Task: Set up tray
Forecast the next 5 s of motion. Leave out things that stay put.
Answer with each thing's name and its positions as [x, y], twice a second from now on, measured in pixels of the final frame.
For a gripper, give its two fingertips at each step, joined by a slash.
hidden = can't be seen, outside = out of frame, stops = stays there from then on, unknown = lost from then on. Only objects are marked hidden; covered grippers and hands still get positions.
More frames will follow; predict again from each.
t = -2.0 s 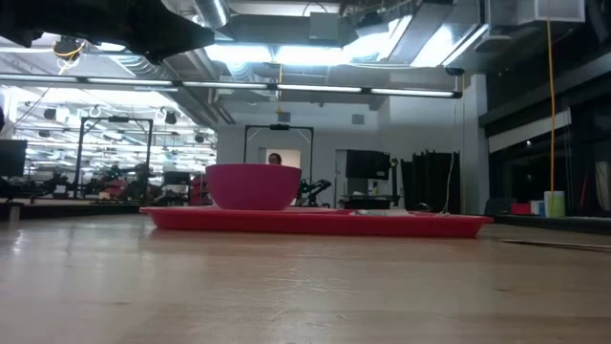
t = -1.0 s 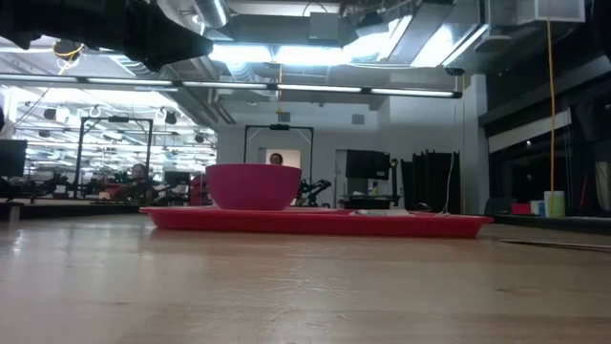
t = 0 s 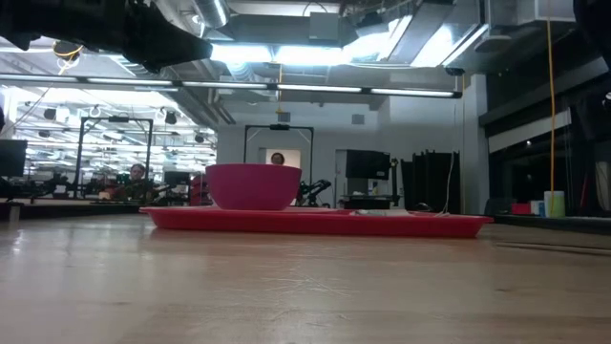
knife with wooden handle: [601, 251] [598, 230] [584, 187] [558, 148] [531, 109] [497, 107] [459, 130] [420, 152] [416, 170] [419, 187] [421, 199]
robot's right gripper: outside outside outside [563, 115]/[562, 120] [523, 89]/[523, 94] [458, 100]/[462, 103] [405, 132]/[410, 134] [399, 148]/[404, 151] [407, 159]/[413, 162] [406, 178]/[413, 180] [409, 205]/[415, 206]

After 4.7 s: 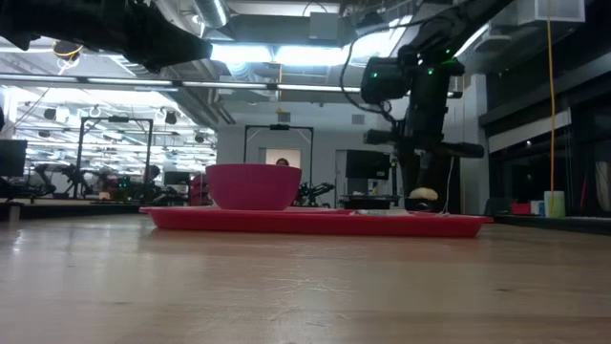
knife with wooden handle: [421, 194] [420, 203] [418, 208] [415, 213] stops
robot's left gripper: [213, 52]/[212, 50] [213, 52]/[212, 50] [213, 52]/[212, 49] [213, 52]/[212, 50] [213, 52]/[212, 50] [212, 55]/[212, 52] [214, 51]/[214, 49] [198, 45]/[198, 44] [174, 48]/[174, 48] [169, 56]/[169, 56] [169, 52]/[169, 52]
robot's right gripper: [409, 193]/[415, 194] [409, 205]/[416, 206] [408, 214]/[415, 215] [404, 214]/[418, 216] [402, 211]/[419, 213] [402, 162]/[416, 166] [409, 114]/[410, 114] [383, 97]/[383, 98] [385, 107]/[386, 107] [410, 75]/[410, 75] [434, 67]/[434, 68]

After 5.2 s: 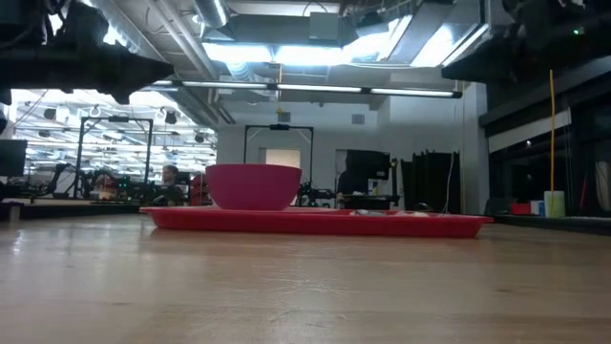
robot's right gripper: [441, 68]/[441, 69] [475, 78]/[474, 78] [487, 78]/[486, 79] [487, 78]/[486, 80] [504, 71]/[502, 73] [537, 49]/[532, 51] stops

